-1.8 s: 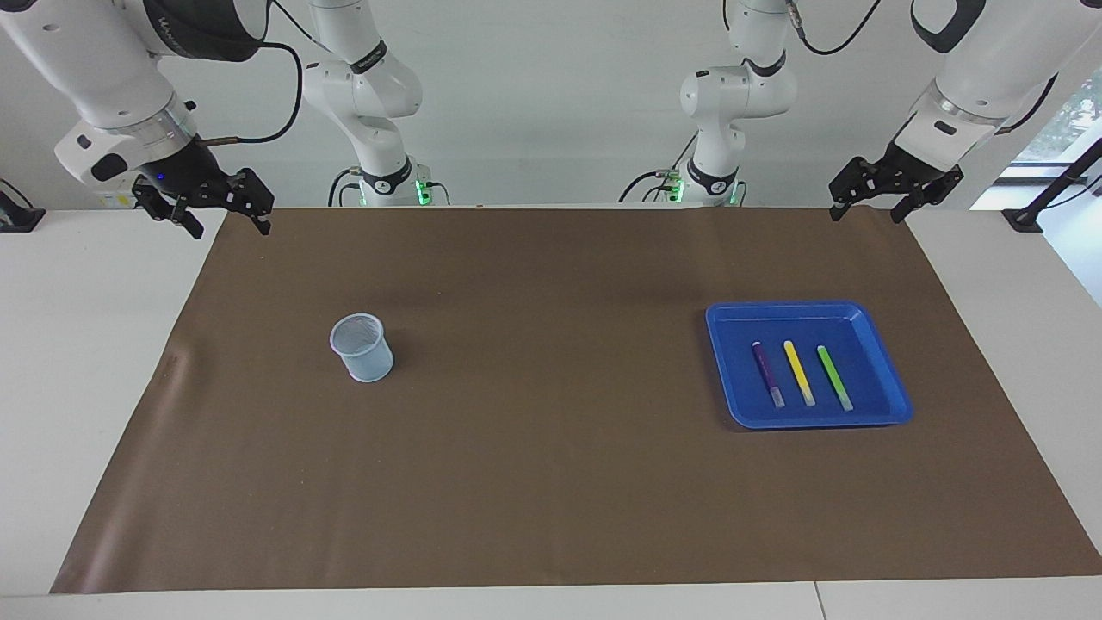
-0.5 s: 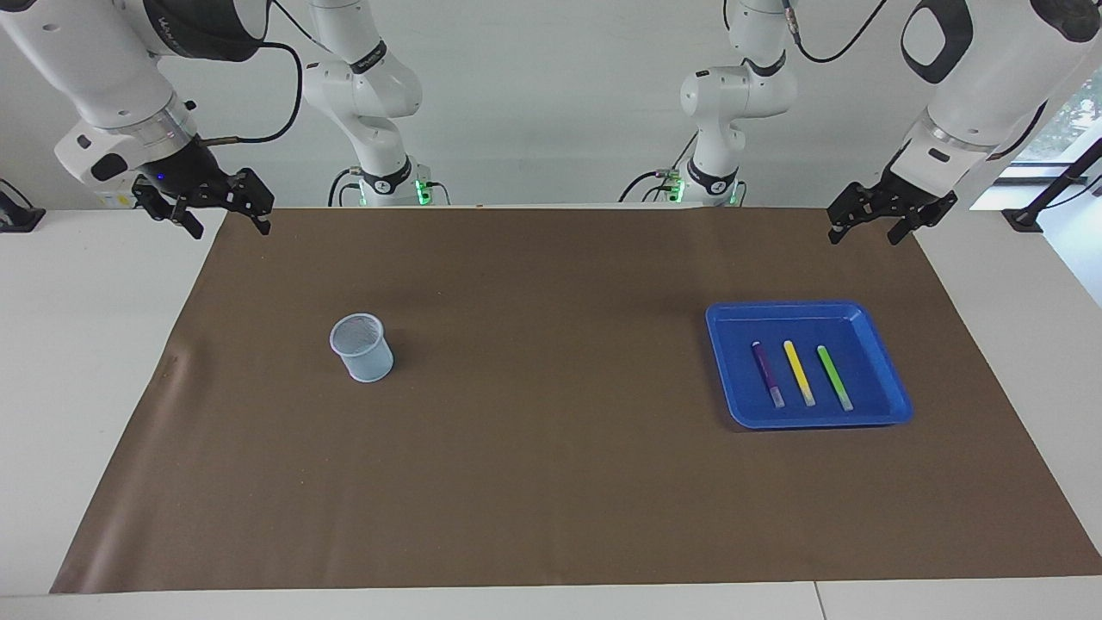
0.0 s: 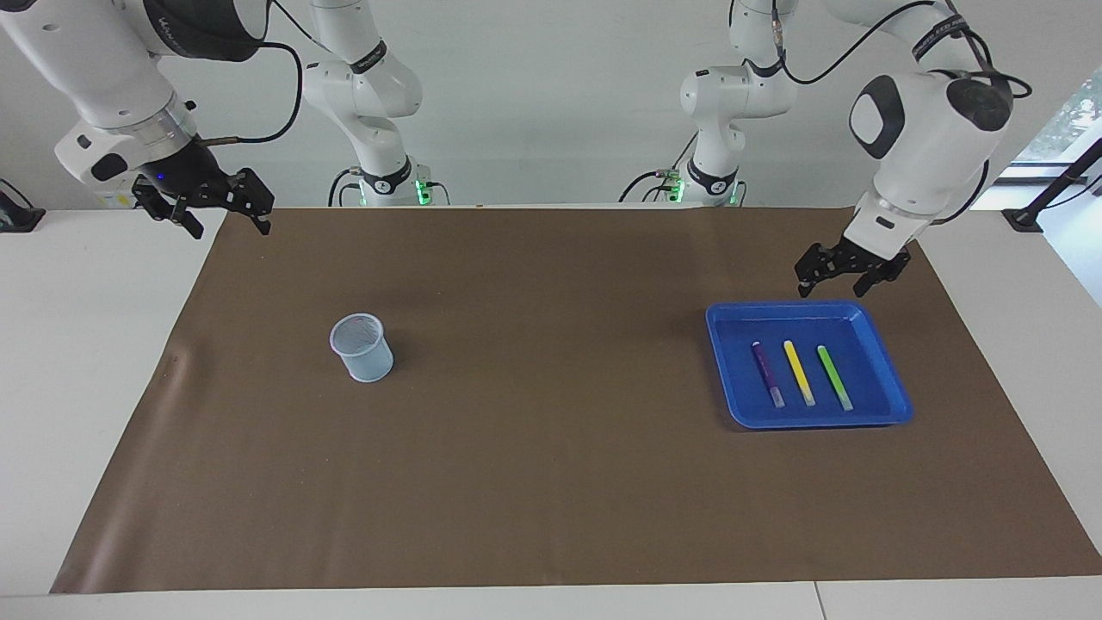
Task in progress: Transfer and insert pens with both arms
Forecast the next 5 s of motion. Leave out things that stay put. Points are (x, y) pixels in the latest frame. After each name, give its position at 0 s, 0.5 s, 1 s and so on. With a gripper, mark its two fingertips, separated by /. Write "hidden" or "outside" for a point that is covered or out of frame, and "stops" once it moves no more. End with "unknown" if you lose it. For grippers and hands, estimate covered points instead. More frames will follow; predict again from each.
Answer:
purple pen: (766, 374) (766, 374) (766, 374) (766, 374) (766, 374) (766, 374) (767, 375) (770, 367) (758, 339) (674, 315) (616, 298)
robot's left gripper: (807, 292)/(858, 291) (755, 338)/(802, 337) (743, 345)/(788, 344) (742, 350)/(783, 349) (741, 371)/(783, 369) (743, 378)/(784, 377) (762, 383)/(770, 383) (771, 381)/(779, 380) (764, 343)/(772, 341) (673, 323)/(678, 318) (622, 309)/(622, 302)
robot's right gripper: (202, 234)/(264, 230) (202, 234)/(264, 230) (202, 234)/(264, 230) (202, 234)/(264, 230) (202, 234)/(264, 230) (203, 234)/(265, 230) (214, 233)/(277, 228) (234, 233)/(295, 225) (280, 236)/(334, 218) (356, 234)/(396, 214) (419, 227)/(449, 204)

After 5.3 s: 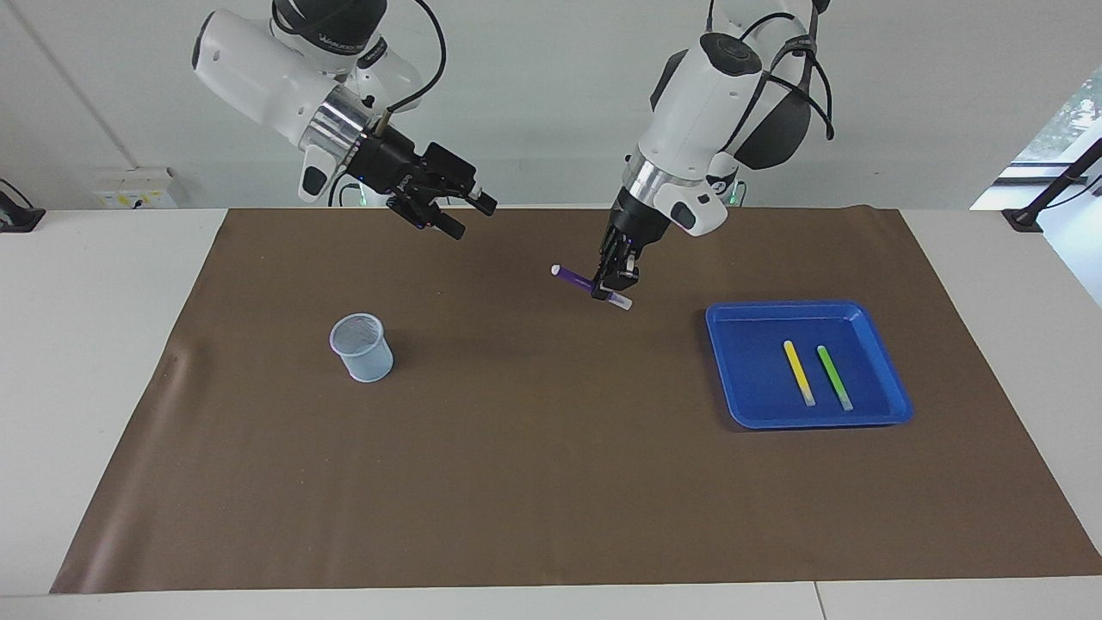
purple pen: (591, 288) (556, 260) (556, 253) (555, 252) (554, 251) (556, 253) (556, 253) (533, 258) (448, 275) (362, 302) (344, 324)
robot's left gripper: (599, 297)/(598, 290) (564, 271)/(564, 264) (563, 262)/(563, 255) (561, 262)/(561, 255) (561, 262)/(561, 255) (563, 263)/(563, 256) (563, 263)/(563, 255) (568, 273)/(571, 239) (602, 282)/(628, 256) (687, 298)/(731, 290) (758, 317)/(804, 316)
robot's right gripper: (464, 234)/(494, 211) (503, 240)/(529, 222) (506, 246)/(531, 230) (521, 244)/(546, 229) (528, 244)/(544, 234) (533, 244)/(539, 240) (533, 244)/(539, 240) (522, 249)/(529, 245) (429, 263)/(439, 260) (337, 296)/(348, 292) (327, 325)/(337, 322)

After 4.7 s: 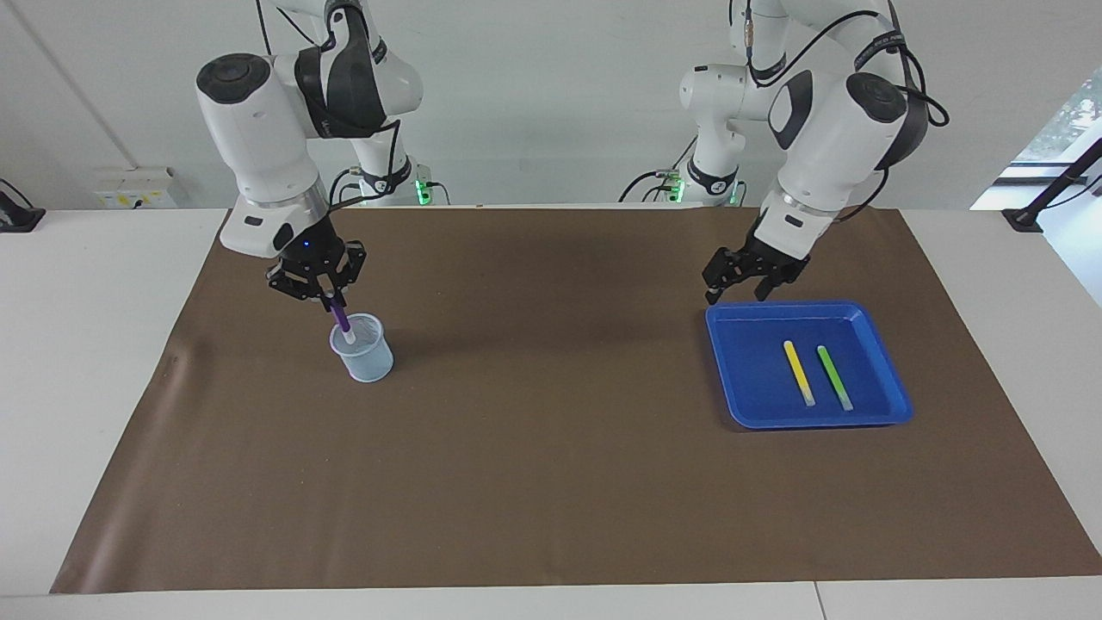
purple pen: (339, 313) (347, 330) (354, 338) (361, 338) (364, 342) stops
yellow pen: (799, 372) (799, 372) (799, 372) (799, 372) (799, 372) (806, 367) (801, 349) (747, 332) (673, 319) (625, 301) (593, 282)
robot's left gripper: (714, 302)/(759, 298) (764, 320)/(812, 322) (779, 340)/(828, 349) (779, 369)/(826, 376) (780, 379)/(819, 382) (802, 381)/(811, 381) (809, 356)/(817, 356) (749, 341)/(755, 337) (682, 329)/(683, 323) (633, 309)/(632, 302) (598, 290)/(597, 282)
robot's right gripper: (330, 308)/(341, 305) (331, 326)/(341, 323) (345, 334)/(356, 330) (325, 332)/(368, 317) (354, 283)/(404, 256) (388, 265)/(427, 242) (410, 260)/(443, 241) (461, 257)/(489, 238) (514, 258)/(544, 242) (519, 270)/(550, 249) (544, 282)/(575, 261)

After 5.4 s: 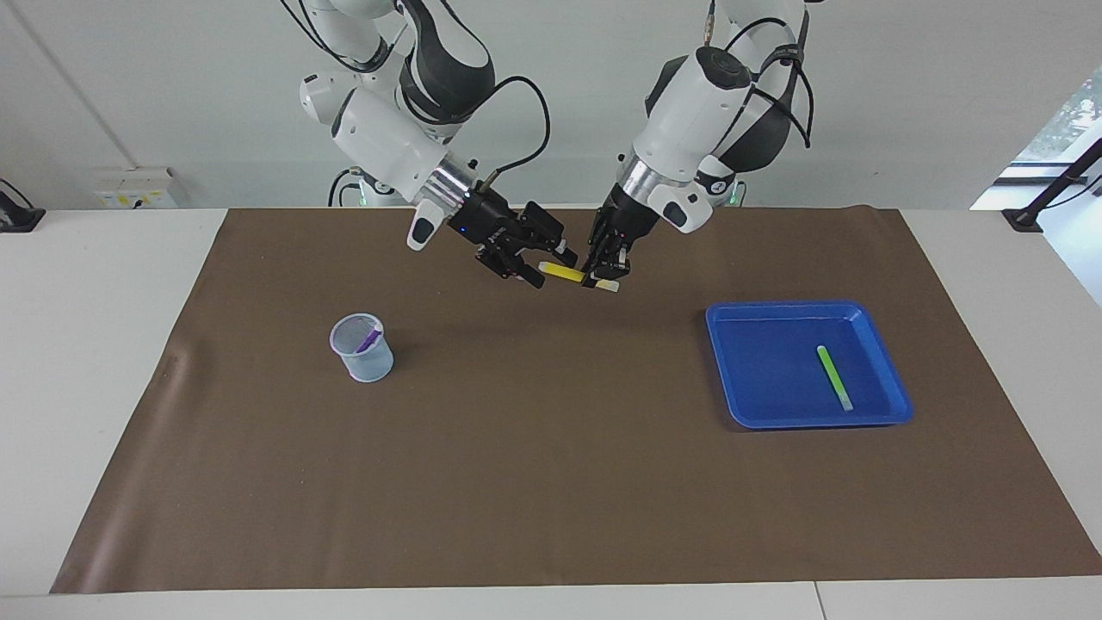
yellow pen: (579, 276) (579, 274) (579, 274) (579, 274) (579, 274) (579, 274) (572, 277) (518, 297) (384, 310) (348, 323) (349, 335)
robot's left gripper: (587, 285)/(586, 278) (588, 283)/(586, 276) (587, 283)/(585, 276) (587, 283)/(585, 276) (587, 283)/(585, 276) (588, 284)/(586, 277) (589, 288)/(585, 271) (630, 308)/(625, 270) (714, 330)/(727, 301) (776, 328)/(808, 316) (811, 335)/(859, 335)
robot's right gripper: (545, 283)/(575, 263) (533, 287)/(560, 269) (540, 279)/(565, 262) (554, 274)/(572, 261) (552, 275)/(569, 264) (557, 273)/(564, 268) (556, 273)/(563, 269) (498, 295)/(507, 291) (361, 303)/(373, 297) (338, 321)/(349, 316) (334, 327)/(359, 315)

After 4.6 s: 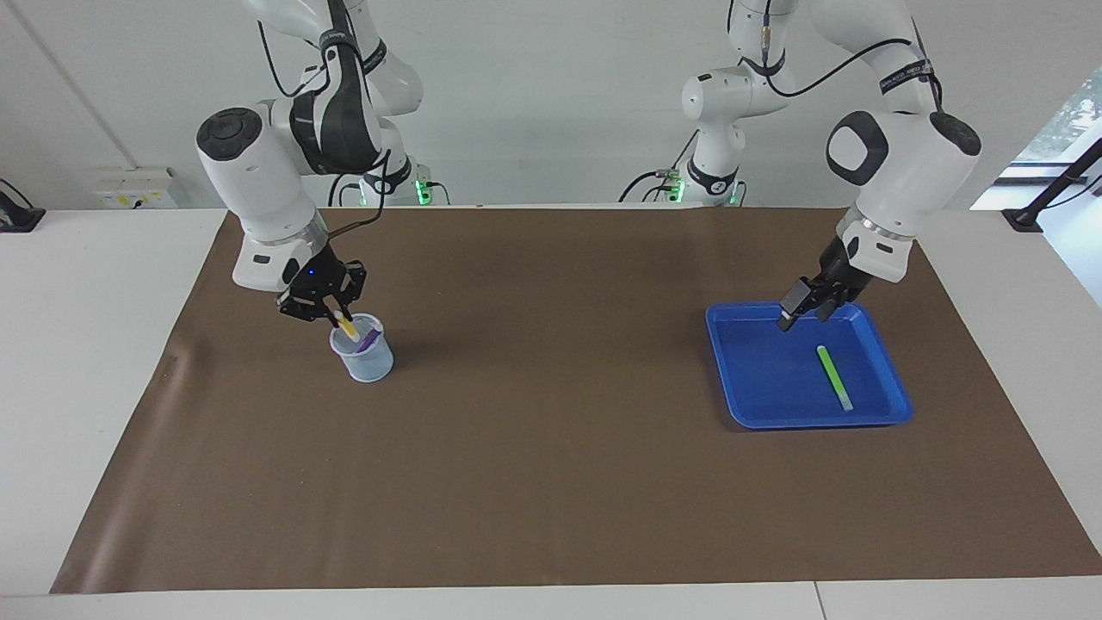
green pen: (835, 377) (835, 377) (835, 377) (835, 377) (835, 379) (839, 366) (790, 349) (731, 338) (664, 306) (625, 292) (603, 284)
robot's left gripper: (784, 328)/(819, 319) (811, 343)/(859, 344) (817, 371)/(863, 373) (818, 376)/(858, 378) (827, 378)/(840, 379) (835, 367)/(843, 367) (785, 353)/(790, 348) (729, 346)/(730, 339) (663, 313)/(663, 306) (610, 292)/(610, 285) (600, 291)/(599, 284)
robot's right gripper: (338, 324)/(348, 319) (331, 326)/(363, 310) (361, 312)/(405, 283) (444, 292)/(471, 271) (541, 275)/(563, 263) (552, 273)/(573, 262) (552, 273)/(573, 263) (546, 282)/(568, 271) (550, 288)/(573, 276) (563, 282)/(587, 270) (568, 281)/(591, 268)

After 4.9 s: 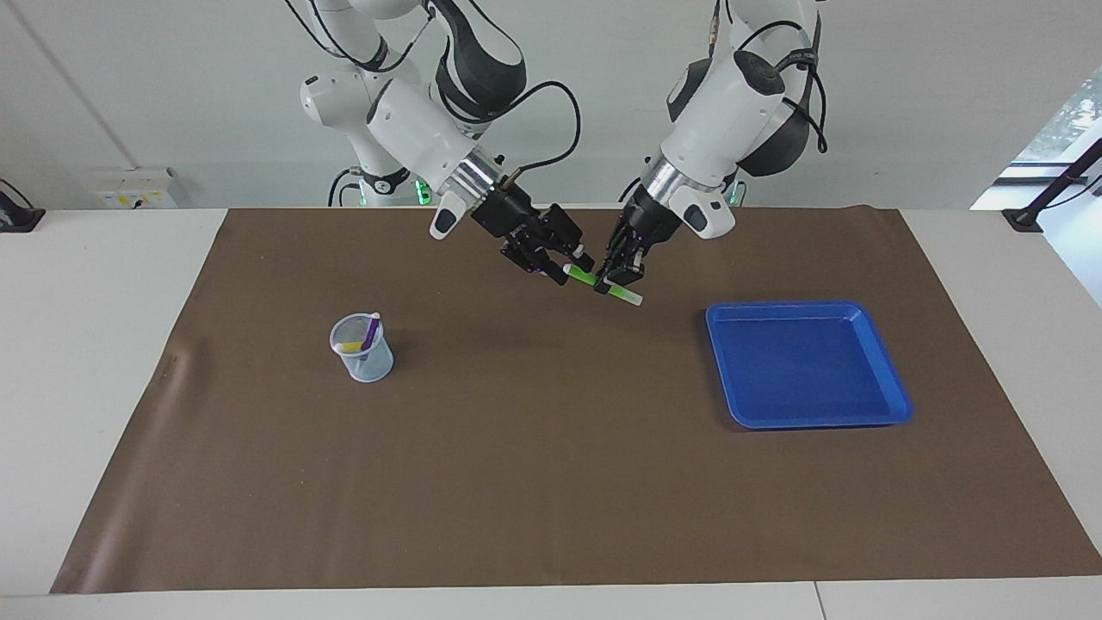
green pen: (603, 284) (603, 285) (603, 286) (594, 287) (523, 287) (406, 290) (333, 305) (348, 330) (351, 340) stops
robot's left gripper: (600, 291)/(600, 284) (599, 291)/(599, 284) (600, 292)/(599, 285) (600, 298)/(600, 273) (636, 313)/(652, 286) (690, 324)/(723, 308) (751, 313)/(797, 306) (804, 250)/(857, 248) (829, 212)/(889, 211) (820, 214)/(878, 215) (822, 215)/(881, 217)
robot's right gripper: (567, 281)/(591, 268) (575, 280)/(589, 273) (578, 280)/(585, 277) (577, 280)/(584, 277) (501, 284)/(510, 280) (359, 296)/(370, 291) (328, 310)/(339, 305) (338, 321)/(351, 315) (293, 291)/(352, 269) (198, 214)/(265, 201) (196, 217)/(261, 209)

